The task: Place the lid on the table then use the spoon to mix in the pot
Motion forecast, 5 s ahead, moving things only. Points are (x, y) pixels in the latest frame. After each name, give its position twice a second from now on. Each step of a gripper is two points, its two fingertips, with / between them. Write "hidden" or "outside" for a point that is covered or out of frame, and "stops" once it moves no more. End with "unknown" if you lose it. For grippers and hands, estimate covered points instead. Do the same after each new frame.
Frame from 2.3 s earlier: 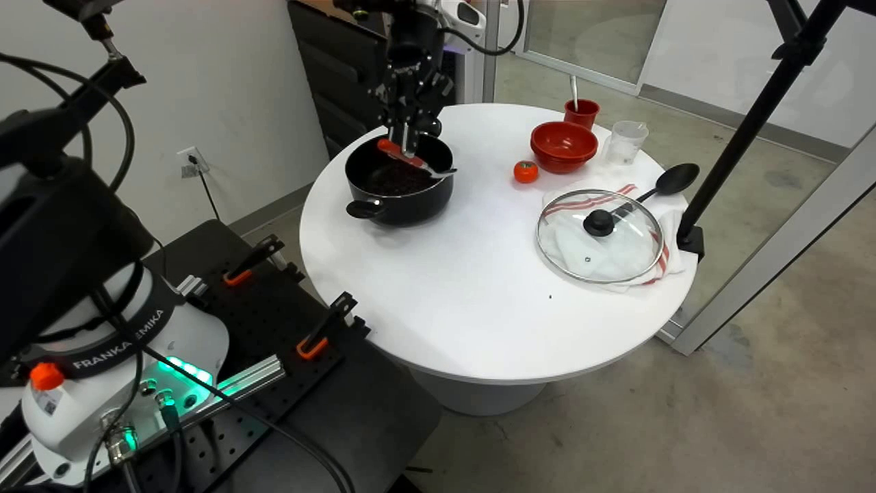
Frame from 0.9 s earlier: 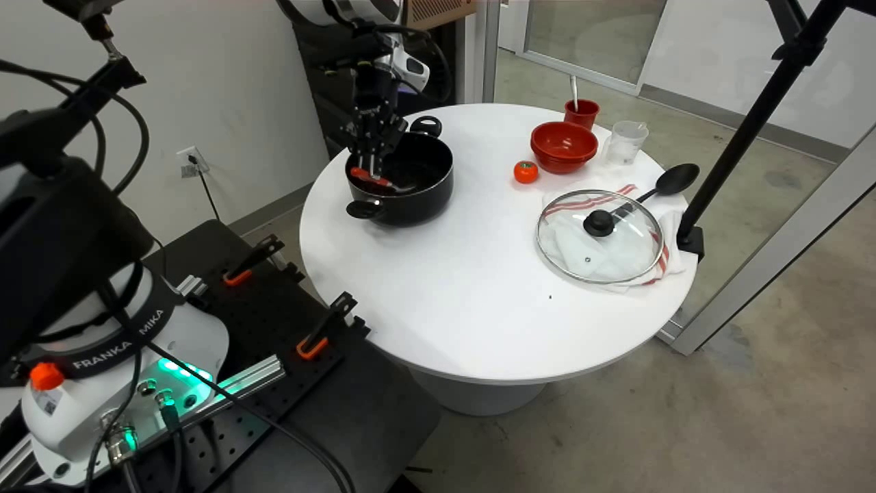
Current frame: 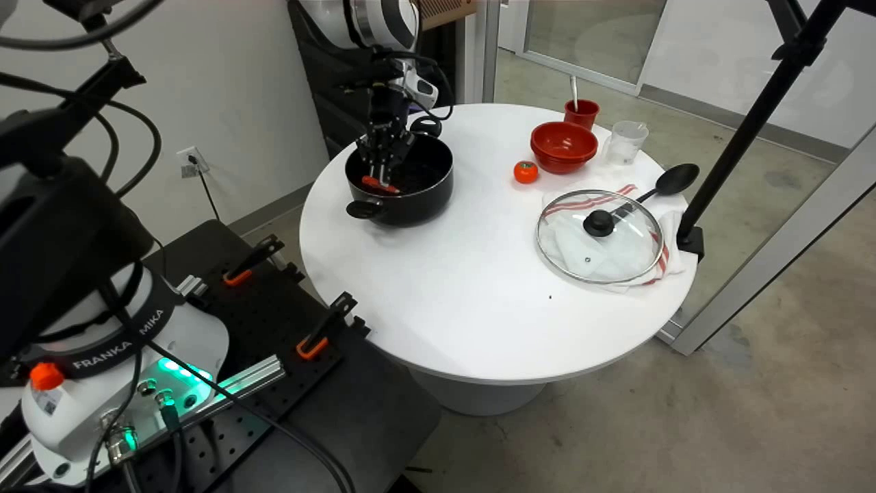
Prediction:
red-handled metal spoon: (393, 190) (384, 190) (387, 189) (380, 183) (383, 188) (389, 192) (394, 183) (391, 167) (405, 161) (418, 154) (428, 150)
gripper: (386, 187)/(379, 187) (373, 187)/(367, 188) (379, 183)/(372, 184) (371, 175)/(365, 176) (370, 180)/(363, 180) (388, 190)/(380, 191) (401, 185)/(393, 185) (397, 167)/(389, 167) (410, 154)/(403, 152) (423, 156)/(415, 154) (438, 166)/(430, 164)

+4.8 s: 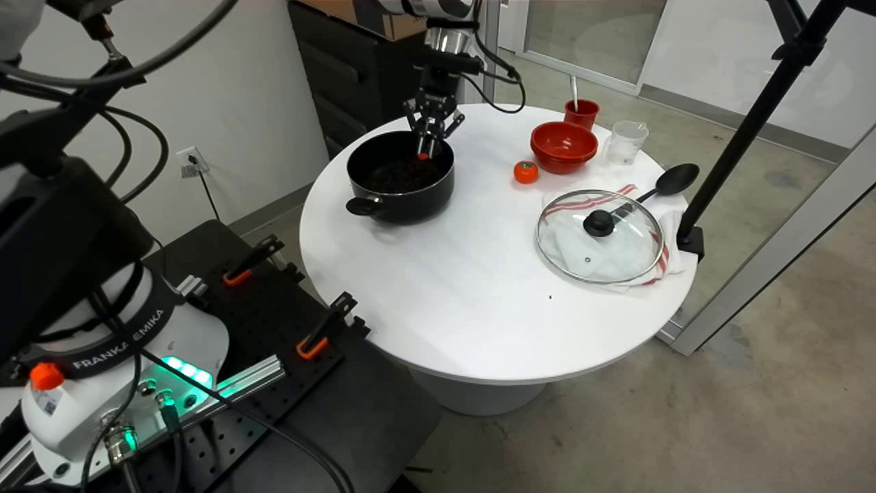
red-handled metal spoon: (426, 151) (433, 149) (439, 147) (446, 120) (452, 94) (471, 90) (492, 89) (512, 88) (506, 86) (502, 86) (494, 91)
gripper: (432, 159)/(424, 158) (442, 175)/(434, 173) (445, 157)/(436, 155) (445, 125)/(436, 123) (453, 100)/(445, 99) (469, 97)/(462, 96) (491, 91)/(484, 89) (501, 96)/(495, 94) (496, 95)/(489, 92) (491, 94)/(485, 92) (487, 98)/(480, 95)

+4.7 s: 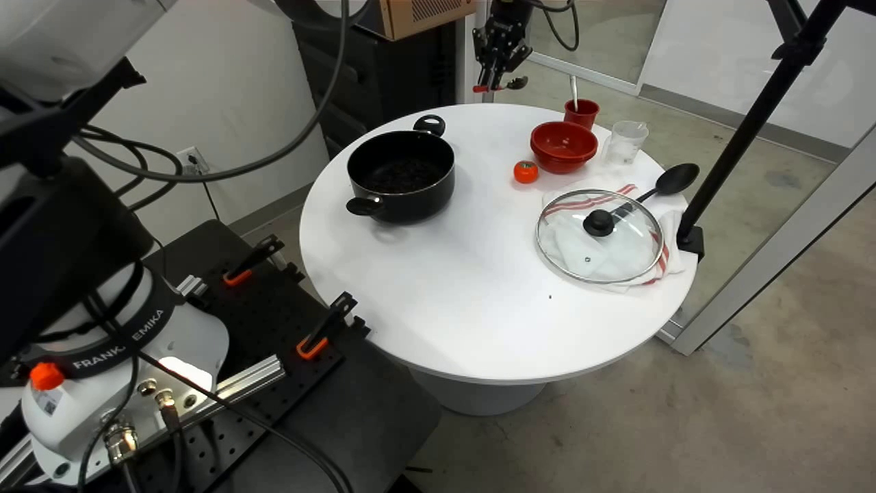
red-handled metal spoon: (501, 86) (488, 95) (485, 108) (473, 116) (448, 139) (420, 166) (391, 192) (368, 203) (371, 185) (392, 157) (422, 140)
gripper: (491, 95)/(485, 92) (483, 103)/(476, 101) (486, 115)/(478, 113) (481, 120)/(471, 118) (471, 135)/(461, 134) (445, 162)/(435, 162) (405, 196)/(396, 199) (368, 212)/(360, 216) (374, 196)/(365, 199) (401, 157)/(392, 161) (438, 144)/(430, 150)

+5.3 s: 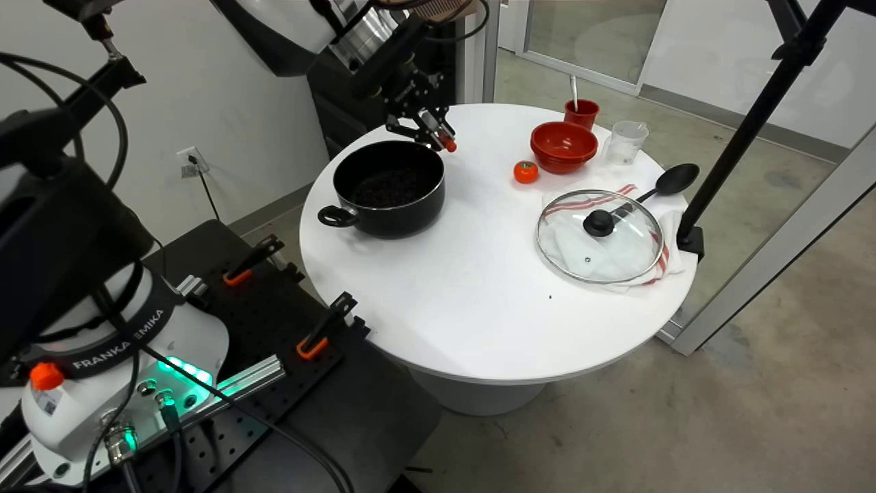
red-handled metal spoon: (441, 133) (427, 140) (432, 126) (441, 117) (426, 118) (413, 127) (406, 145) (414, 145) (435, 148) (472, 138) (488, 168)
gripper: (453, 138)/(446, 145) (431, 156)/(423, 160) (432, 125)/(423, 126) (435, 130)/(426, 129) (421, 121)/(412, 122) (418, 141)/(409, 145) (416, 155)/(408, 162) (419, 134)/(412, 141) (441, 153)/(432, 158) (477, 145)/(468, 147) (484, 182)/(474, 181)

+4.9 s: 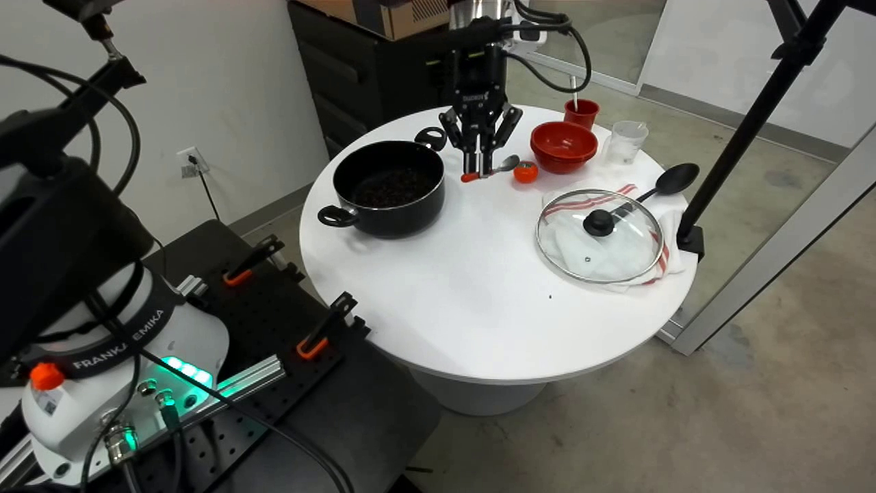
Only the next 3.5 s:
red-handled metal spoon: (491, 170) (468, 153) (484, 158) (506, 184) (514, 212) (505, 237) (500, 245) (500, 245)
gripper: (486, 179)/(476, 179) (468, 167)/(458, 166) (483, 163)/(474, 162) (507, 199)/(499, 198) (519, 227)/(511, 226) (506, 255)/(498, 254) (504, 262)/(484, 259) (504, 200)/(463, 192)

